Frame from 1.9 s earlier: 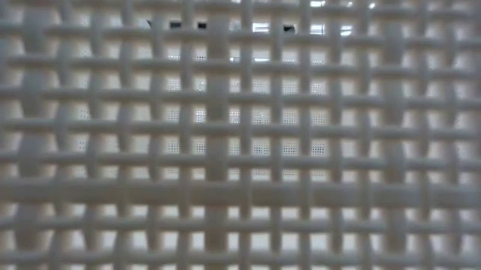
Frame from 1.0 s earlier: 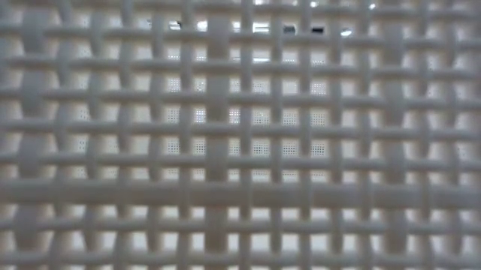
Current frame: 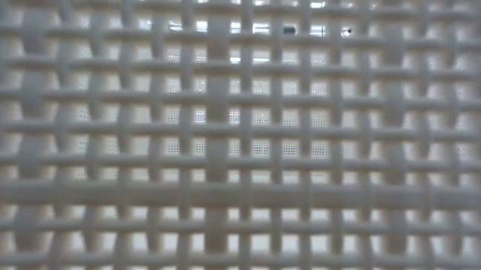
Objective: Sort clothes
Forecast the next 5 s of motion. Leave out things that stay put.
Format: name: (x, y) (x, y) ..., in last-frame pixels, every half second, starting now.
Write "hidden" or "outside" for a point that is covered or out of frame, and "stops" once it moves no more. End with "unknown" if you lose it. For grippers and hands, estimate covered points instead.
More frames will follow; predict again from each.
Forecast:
white garment: hidden hidden (245, 89) (241, 125) (288, 172) stops

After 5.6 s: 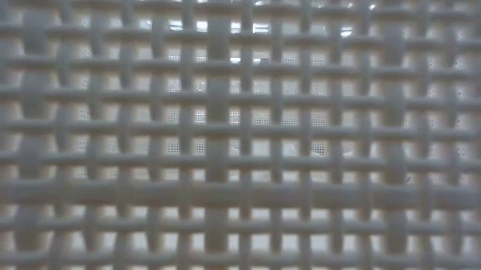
white garment: hidden hidden hidden hidden hidden (210, 15) (244, 55) (273, 92) (284, 110) (295, 128) (298, 132)

